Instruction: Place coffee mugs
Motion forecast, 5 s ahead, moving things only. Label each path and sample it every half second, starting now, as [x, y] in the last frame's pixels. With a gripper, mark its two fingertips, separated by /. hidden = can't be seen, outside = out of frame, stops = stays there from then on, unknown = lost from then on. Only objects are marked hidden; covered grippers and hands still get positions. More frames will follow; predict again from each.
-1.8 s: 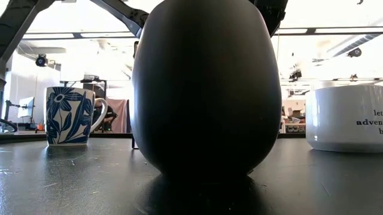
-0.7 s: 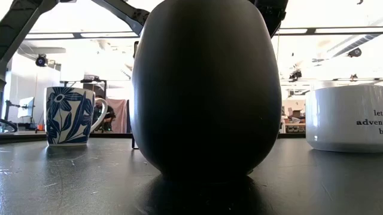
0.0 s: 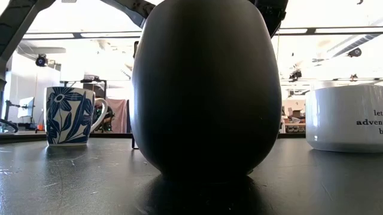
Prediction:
blue floral mug: [71, 116] [71, 116] [71, 116] [71, 116] [71, 116] [71, 116] [80, 115] [99, 115] [115, 117] [121, 119] [121, 119]
left gripper: [174, 87]/[177, 87] [155, 80]/[159, 79] [137, 73]/[141, 72] [93, 74]/[98, 72] [75, 83]/[81, 81] [73, 92]/[78, 93] [84, 96]/[87, 98] [106, 99]/[109, 100] [124, 102]/[127, 103] [125, 100]/[129, 100] [119, 97]/[122, 97]
right gripper: [262, 48]/[264, 49] [264, 50]/[267, 51] [267, 52]/[269, 53] [275, 58]/[277, 59] [276, 60]/[278, 61] stops

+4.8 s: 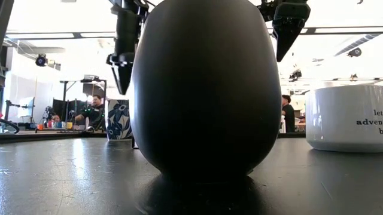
blue floral mug: [121, 119] [121, 119] [120, 118] [120, 113] [122, 113] [123, 118] [126, 119] stops
left gripper: [120, 94]/[124, 94] [116, 101]/[119, 102] [115, 106]/[117, 107] [124, 100]/[128, 101] [128, 99]/[132, 99] [128, 103]/[131, 103] [127, 102]/[131, 103] [125, 102]/[130, 104] [126, 103]/[130, 105] [127, 105]/[130, 107] [133, 102]/[136, 104]

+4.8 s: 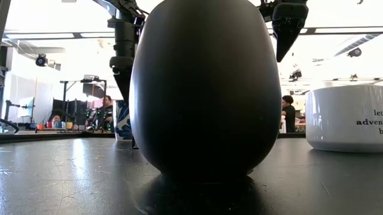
left gripper: [127, 106]/[130, 107] [141, 98]/[145, 99] [154, 90]/[159, 90] [167, 85]/[171, 85] [178, 81]/[182, 81] [186, 81]/[189, 81] [186, 79]/[189, 79] stops
right gripper: [277, 61]/[279, 62] [277, 61]/[279, 62] [277, 62]/[279, 63] [278, 62]/[281, 63] [279, 62]/[282, 63] [280, 63]/[284, 64] [283, 62]/[287, 63] [286, 61]/[290, 62] stops

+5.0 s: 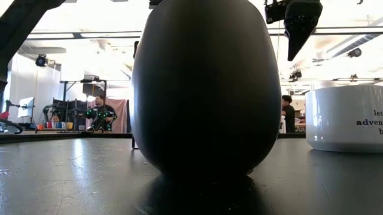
white mug with black lettering: [353, 118] [353, 118] [353, 118] [353, 118] [353, 118] [353, 118] [353, 118] [353, 118] [345, 106] [330, 89] [286, 83]
left gripper: [186, 78]/[190, 78] [184, 78]/[191, 78] [173, 63]/[178, 63] [153, 49]/[158, 47] [127, 47]/[131, 44] [115, 62]/[119, 59] [112, 70]/[115, 67] [111, 81]/[115, 78] [109, 84]/[112, 81] [107, 86]/[109, 84] [105, 88]/[108, 85]
right gripper: [288, 60]/[291, 61] [288, 60]/[291, 61] [298, 64]/[301, 65] [309, 69]/[312, 69] [325, 73]/[329, 74] [339, 79]/[344, 81] [341, 92]/[346, 93] [342, 105]/[347, 106] [338, 92]/[343, 93] [331, 76]/[335, 78] [291, 75]/[295, 76]

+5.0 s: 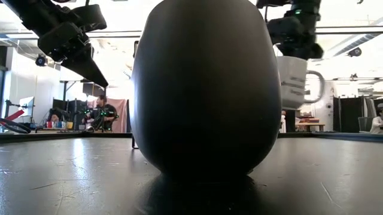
white mug with black lettering: [286, 83] [257, 91] hidden hidden hidden hidden hidden hidden hidden hidden hidden
left gripper: [105, 88]/[108, 85] [91, 95]/[95, 93] stops
right gripper: [291, 75]/[295, 76] [263, 82]/[266, 84] [246, 75]/[250, 76] [233, 69]/[236, 70] [230, 69]/[234, 70] [230, 71]/[234, 72] [230, 74]/[234, 75] [232, 76]/[236, 78] [233, 78]/[236, 80] stops

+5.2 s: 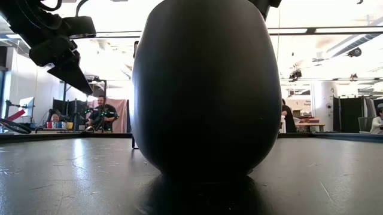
wide cream mug: hidden hidden hidden hidden hidden hidden hidden [0, 116] [28, 118] [55, 120] [67, 120]
left gripper: [89, 95]/[93, 93] [89, 95]/[93, 93] [80, 95]/[85, 92] [64, 80]/[70, 80] outside outside outside [0, 105]/[0, 105] [46, 106]/[50, 106] [77, 109]/[83, 109] [88, 108]/[98, 107]
right gripper: [231, 78]/[239, 79] [239, 70]/[249, 72] [263, 63]/[273, 66] [280, 56]/[287, 58] [288, 52]/[293, 54] [298, 64]/[303, 65] stops

